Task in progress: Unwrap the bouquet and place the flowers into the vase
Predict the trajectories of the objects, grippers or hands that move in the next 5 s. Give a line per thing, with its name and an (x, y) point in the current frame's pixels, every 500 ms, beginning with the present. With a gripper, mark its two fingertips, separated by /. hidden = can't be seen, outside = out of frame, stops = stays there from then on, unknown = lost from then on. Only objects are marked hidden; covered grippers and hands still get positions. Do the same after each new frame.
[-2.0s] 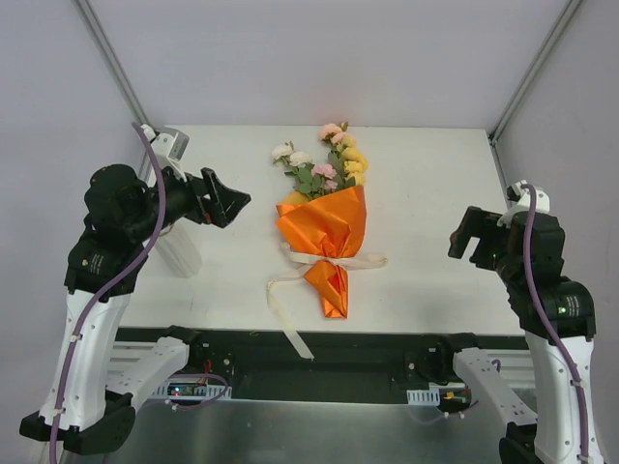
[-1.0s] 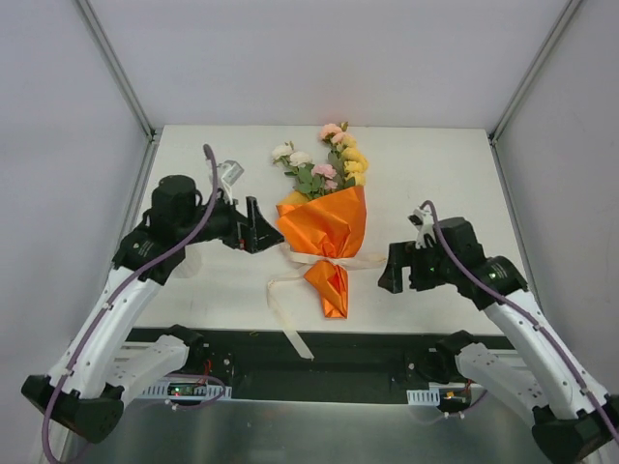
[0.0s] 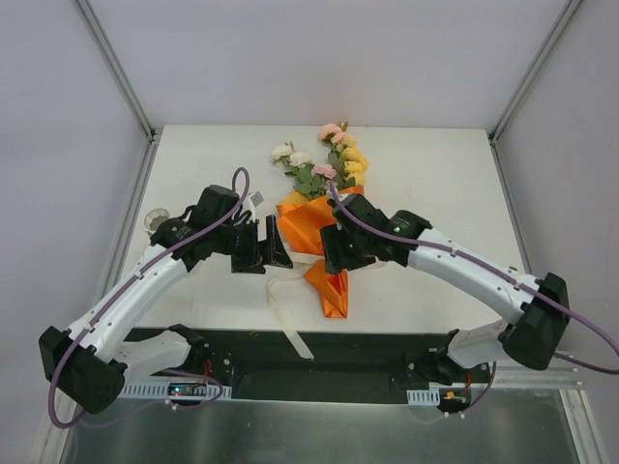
cream ribbon: (306, 274) (306, 274) (306, 274) (306, 274) (306, 274) (306, 273) (307, 270) (311, 264) (319, 259) (330, 255) (337, 253)
robot's left gripper: (267, 270)/(292, 264) (268, 267)/(286, 266) (270, 264)/(289, 263) (274, 262)/(292, 260) (280, 261)/(298, 258) (300, 272)/(310, 269) (301, 276)/(312, 273) (300, 277)/(311, 274) (299, 277)/(310, 275) (284, 270)/(308, 268) (265, 278)/(284, 280)
robot's right gripper: (327, 269)/(347, 263) (318, 260)/(330, 255) (326, 258)/(335, 254) (323, 254)/(328, 252) (324, 256)/(324, 256) (328, 249)/(328, 249) (330, 233)/(330, 233) (340, 190)/(340, 190) (381, 172)/(381, 172) (421, 178)/(421, 178) (443, 186)/(443, 186)

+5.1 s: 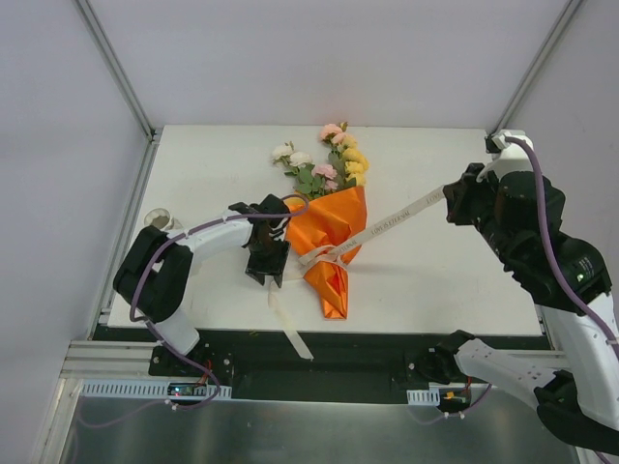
cream ribbon: (339, 252) (344, 249) (345, 254) (328, 258) (322, 276) (322, 281) stops
robot's left gripper: (266, 283)/(280, 285) (256, 258)/(257, 258) (218, 199)/(219, 199) (228, 217)/(229, 217) (248, 245)/(264, 246) (279, 242)/(303, 243) (298, 245)/(315, 245) (308, 243)/(326, 243) (310, 248)/(323, 248) (311, 258)/(321, 257) (329, 266)/(332, 266)
robot's right gripper: (447, 186)/(447, 186) (474, 178)/(474, 178) (508, 177)/(508, 177) (465, 220)/(465, 220) (366, 298)/(366, 298) (350, 257)/(371, 257) (359, 257)/(362, 257) (353, 278)/(356, 277) (350, 263)/(354, 263) (348, 263)/(348, 262) (348, 273)/(348, 273)

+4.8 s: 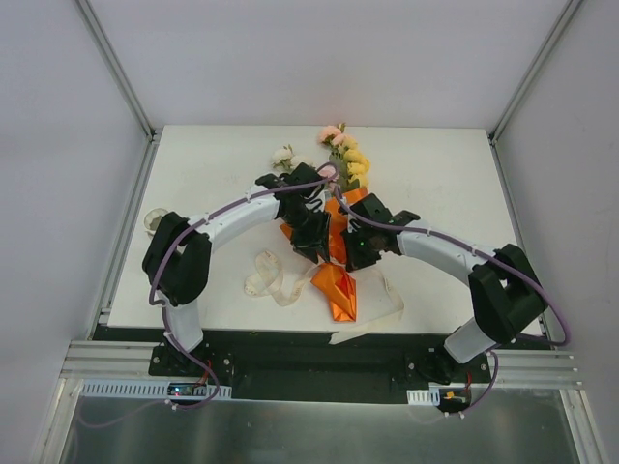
robot's left gripper: (320, 262)/(329, 261) (328, 284)/(330, 284) (322, 292)/(323, 292) (320, 295)/(321, 294) (320, 295)/(321, 294) (320, 295)/(321, 294) (323, 299)/(323, 298) (318, 289)/(321, 289) (321, 267)/(328, 268) (316, 274)/(322, 275) (307, 277)/(313, 277)
robot's right gripper: (348, 270)/(348, 270) (348, 275)/(348, 275) (348, 270)/(349, 270) (343, 268)/(346, 269) (344, 268)/(349, 271) (347, 270)/(354, 276) (345, 263)/(351, 270) (344, 259)/(349, 267) (346, 261)/(346, 261) (345, 255)/(345, 255) (349, 248)/(350, 251)

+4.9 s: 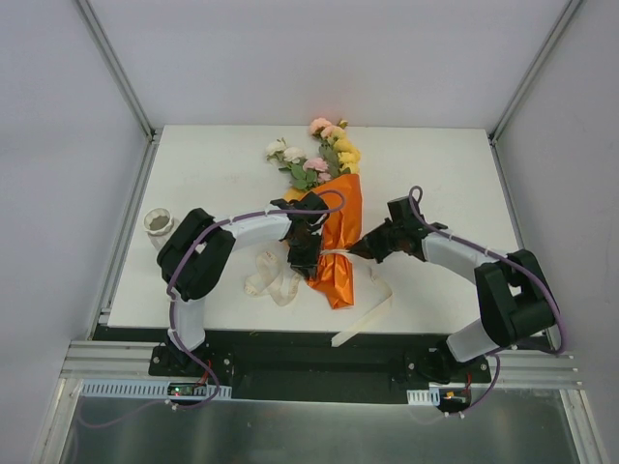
robot's left gripper: (308, 277)/(313, 278) (308, 261)/(320, 262) (289, 248)/(299, 247) (286, 254)/(298, 252) (284, 257)/(296, 254) (283, 258)/(295, 255) (282, 258)/(294, 255) (281, 258)/(294, 255) (281, 259)/(293, 256) (279, 260)/(292, 257) (293, 245)/(305, 241)
robot's right gripper: (348, 249)/(349, 250) (347, 236)/(353, 236) (329, 249)/(335, 245) (333, 252)/(338, 244) (333, 252)/(335, 248) (332, 251)/(334, 249) (332, 251)/(333, 249) (332, 251)/(333, 250) (332, 253)/(333, 250) (332, 251)/(332, 251) (342, 247)/(342, 247)

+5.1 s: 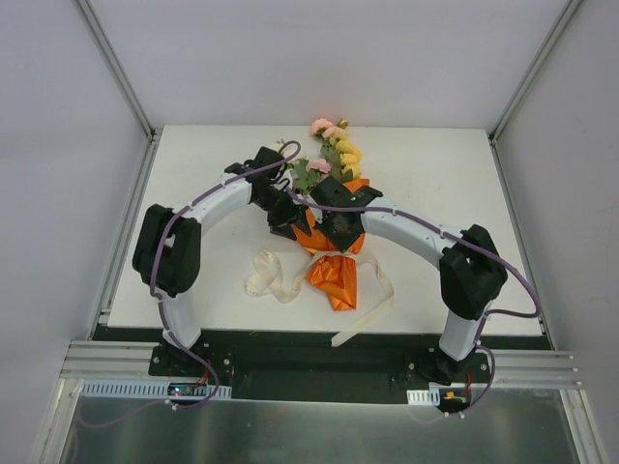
robot's left gripper: (298, 238)/(311, 234) (308, 238)/(319, 234) (306, 244)/(317, 239) (309, 249)/(319, 246) (309, 254)/(317, 251) (307, 258)/(316, 255) (307, 246)/(321, 243) (340, 242)/(348, 246) (334, 243)/(343, 250) (333, 243)/(346, 253) (339, 246)/(348, 254)
robot's right gripper: (342, 248)/(342, 248) (345, 253)/(350, 253) (332, 257)/(335, 259) (332, 255)/(335, 258) (328, 248)/(331, 252) (319, 226)/(323, 231) (340, 224)/(351, 228) (369, 251)/(381, 252) (369, 258)/(380, 260) (367, 263)/(378, 266) (366, 261)/(375, 264)

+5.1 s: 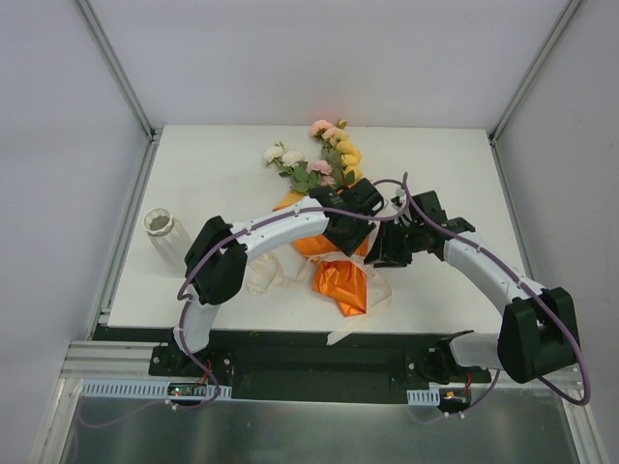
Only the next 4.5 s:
cream ribbon: (318, 276) (318, 276) (318, 276) (318, 276) (318, 274) (318, 271) (312, 259) (311, 252) (311, 247) (313, 238)
robot's left gripper: (340, 246)/(349, 254) (338, 248)/(349, 258) (341, 253)/(348, 259) (344, 255)/(345, 256) (344, 253)/(344, 253) (336, 239)/(337, 240) (291, 230)/(291, 230) (286, 239)/(286, 239) (303, 206)/(304, 206) (300, 173)/(300, 173)
robot's right gripper: (365, 261)/(374, 264) (361, 259)/(368, 263) (361, 254)/(368, 261) (359, 248)/(364, 254) (362, 257)/(369, 264) (359, 257)/(361, 259) (370, 253)/(370, 253) (367, 241)/(381, 250) (349, 247)/(368, 251) (344, 241)/(363, 243)

